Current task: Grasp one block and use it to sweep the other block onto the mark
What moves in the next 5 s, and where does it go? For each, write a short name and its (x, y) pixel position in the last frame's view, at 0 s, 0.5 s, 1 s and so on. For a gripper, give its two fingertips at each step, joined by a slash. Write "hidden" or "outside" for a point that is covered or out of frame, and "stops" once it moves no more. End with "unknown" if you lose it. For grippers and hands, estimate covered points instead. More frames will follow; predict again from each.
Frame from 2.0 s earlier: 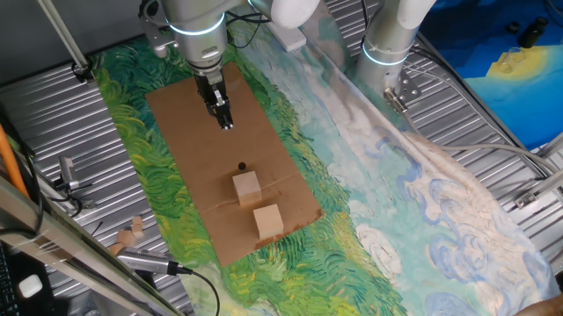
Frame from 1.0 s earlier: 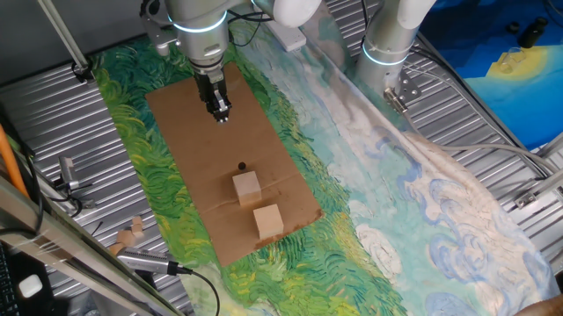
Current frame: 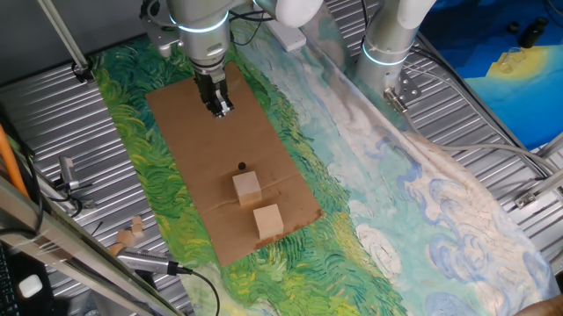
gripper: (218, 117)/(218, 117) (218, 117)/(218, 117) (218, 117)/(218, 117) (218, 117)/(218, 117) (218, 117)/(218, 117) (218, 117)/(218, 117) (218, 117)/(218, 117) (218, 134)/(218, 134) (225, 173)/(225, 173) (243, 211)/(243, 211) (245, 213)/(245, 213)

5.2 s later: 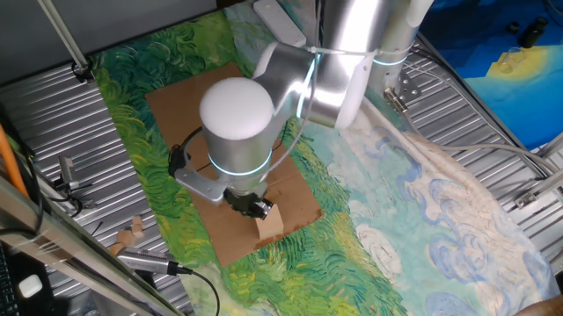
gripper: (246, 213)/(246, 213) (246, 212)/(246, 212) (246, 211)/(246, 211) (247, 212)/(247, 212) (258, 226)/(256, 226) (266, 228)/(258, 229) (284, 220)/(257, 229) (293, 219)/(255, 233) (292, 217)/(254, 231) (288, 220)/(258, 231) (288, 221)/(259, 231)

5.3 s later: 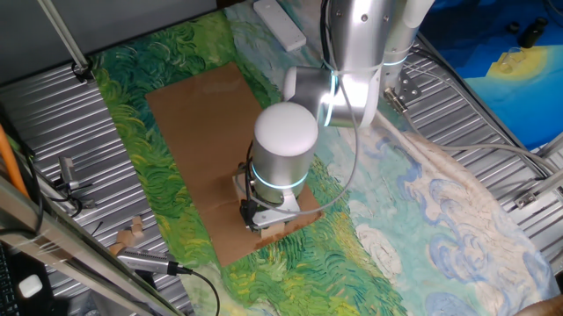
light wooden block: (270, 222) (266, 217) (260, 211) (256, 205) (255, 200) stops
gripper: (284, 222)/(261, 230) (276, 216)/(254, 223) (271, 212)/(249, 219) (268, 205)/(246, 213) (266, 198)/(244, 206) stops

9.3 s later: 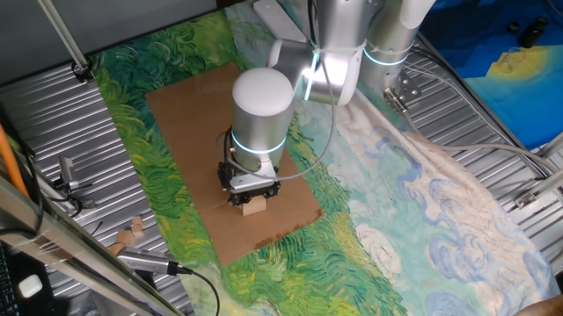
light wooden block: (252, 199) (248, 193) (246, 187) (245, 183) (246, 182) (252, 194) (253, 198) stops
gripper: (264, 199)/(242, 205) (260, 193)/(238, 199) (257, 185)/(235, 192) (255, 179)/(234, 185) (259, 185)/(237, 190) (266, 198)/(244, 202) (267, 202)/(245, 206) (268, 202)/(244, 206) (270, 196)/(239, 200) (252, 177)/(226, 180) (225, 168)/(215, 170)

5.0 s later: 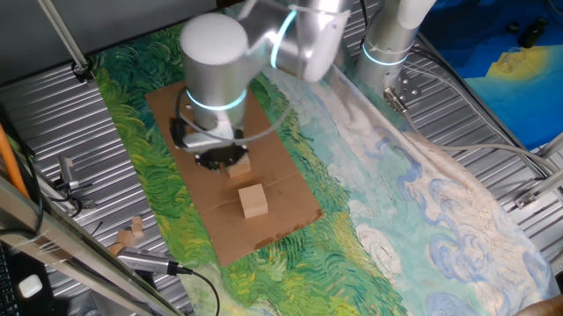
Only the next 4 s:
gripper: (225, 168)/(215, 170) (218, 167)/(218, 167) (217, 168)/(217, 168) (218, 167)/(218, 167) (210, 161)/(210, 161) (187, 145)/(187, 145) (177, 140)/(177, 140) stops

